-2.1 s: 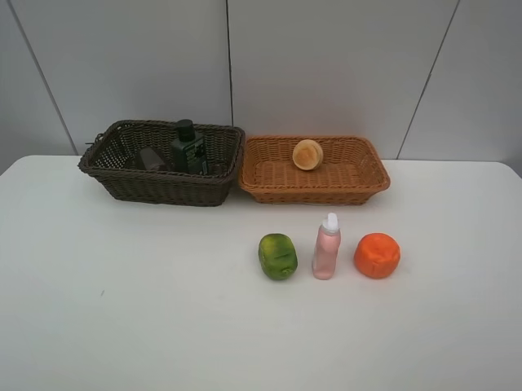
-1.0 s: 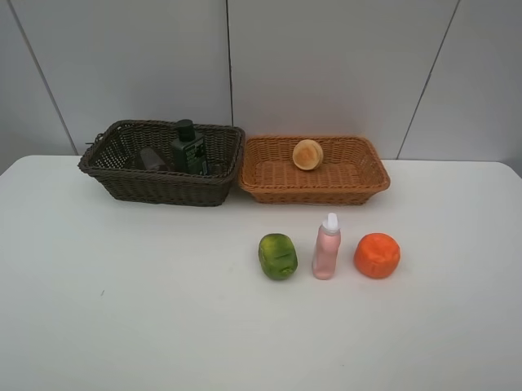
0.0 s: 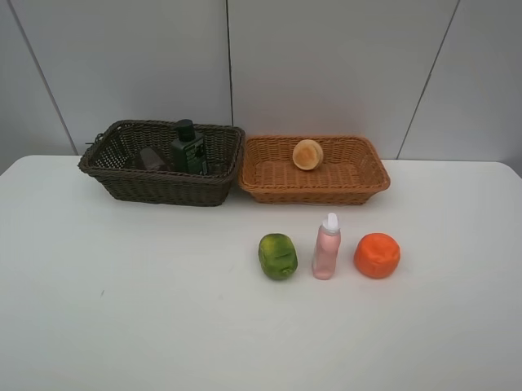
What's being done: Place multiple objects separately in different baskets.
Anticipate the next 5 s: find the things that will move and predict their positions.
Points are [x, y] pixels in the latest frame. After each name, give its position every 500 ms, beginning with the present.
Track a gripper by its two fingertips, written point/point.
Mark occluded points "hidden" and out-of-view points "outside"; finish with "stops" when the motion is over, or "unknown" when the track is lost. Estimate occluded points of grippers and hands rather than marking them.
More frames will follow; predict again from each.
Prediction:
orange fruit: [377, 255] [377, 255] [377, 255] [377, 255] [377, 255] [377, 255] [377, 255] [376, 256] [376, 256] [375, 247] [375, 236]
black robot gripper: outside outside outside [444, 227]/[505, 219] [418, 243]/[463, 227] [392, 258]/[420, 234] [369, 272]/[382, 242] [369, 276]/[380, 247] [370, 276]/[379, 249] [370, 266]/[379, 240] [369, 254]/[378, 229]

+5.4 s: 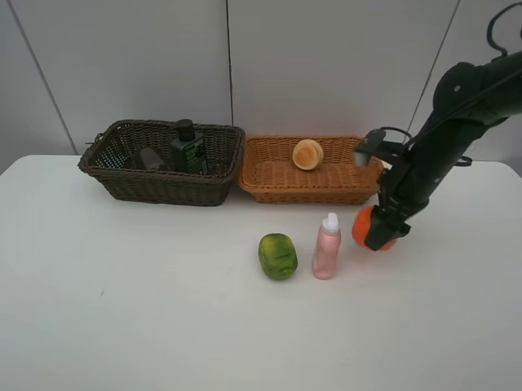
orange fruit: [374, 228] [367, 158] [343, 137] [345, 148] [337, 155] [329, 159] stops
round bread roll: [308, 155] [308, 155] [308, 155] [308, 155] [298, 155] stops
black robot gripper: [369, 246]/[378, 221] [359, 175]/[374, 155] [336, 153]/[352, 137] [337, 163]/[354, 147] [334, 169]/[355, 150] [330, 169]/[357, 148] [331, 161]/[362, 143] [336, 127]/[386, 127] [323, 160]/[381, 157] [309, 215]/[364, 208] [313, 232]/[356, 226]

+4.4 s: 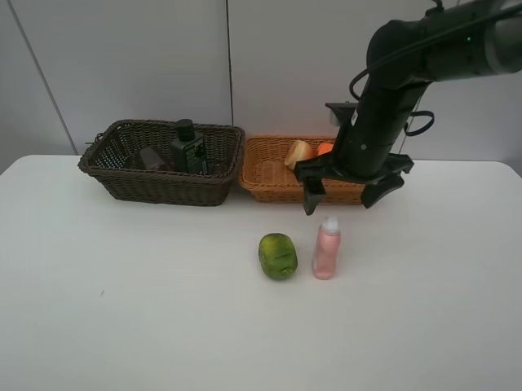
pink bottle with white cap: [327, 248] [329, 250] [331, 251] [332, 253] [334, 254] [322, 231] [293, 176] [249, 128] [217, 131] [214, 147] [209, 156]
black robot gripper: [308, 213]/[365, 206] [313, 230]/[357, 224] [317, 246]/[349, 241] [320, 256]/[345, 251] [321, 257]/[346, 252] [309, 233]/[335, 228] [279, 176]/[307, 172] [237, 128]/[263, 126] [208, 133]/[230, 131] [205, 149]/[226, 146] [199, 148]/[231, 147]

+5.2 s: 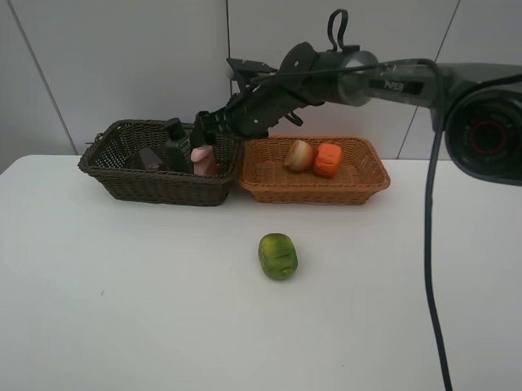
black robot gripper: [194, 145]/[233, 145] [187, 143]/[232, 142] [196, 136]/[243, 133] [215, 165]/[263, 156] [240, 218]/[291, 201] [257, 259]/[309, 236] [247, 258]/[299, 237] [250, 266]/[301, 245] [253, 266]/[301, 245] [259, 264]/[301, 246] [266, 262]/[300, 246]

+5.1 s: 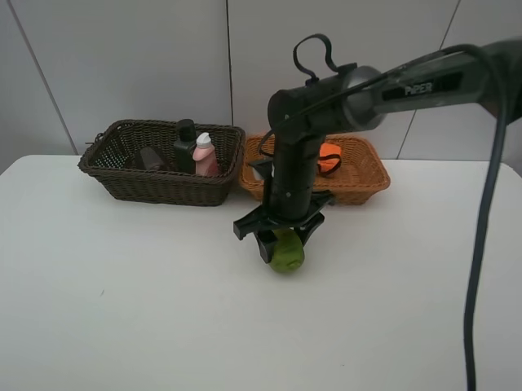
green fruit: [285, 250] [292, 210] [299, 169] [305, 139] [303, 150] [301, 160] [299, 169] stops
black robot gripper: [267, 261]/[300, 246] [275, 219]/[307, 207] [283, 177]/[313, 167] [289, 145]/[318, 137] [285, 152]/[319, 143] [282, 159]/[319, 148] [279, 165]/[320, 153] [279, 164]/[321, 152] [285, 156]/[331, 140] [313, 163]/[366, 147] [399, 257]/[450, 254]

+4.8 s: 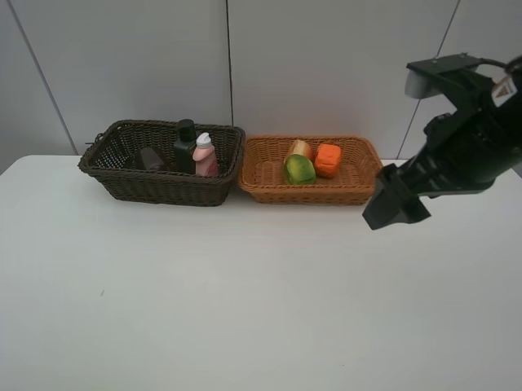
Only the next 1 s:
black robot gripper: [369, 226]/[414, 218] [459, 319]/[520, 326] outside

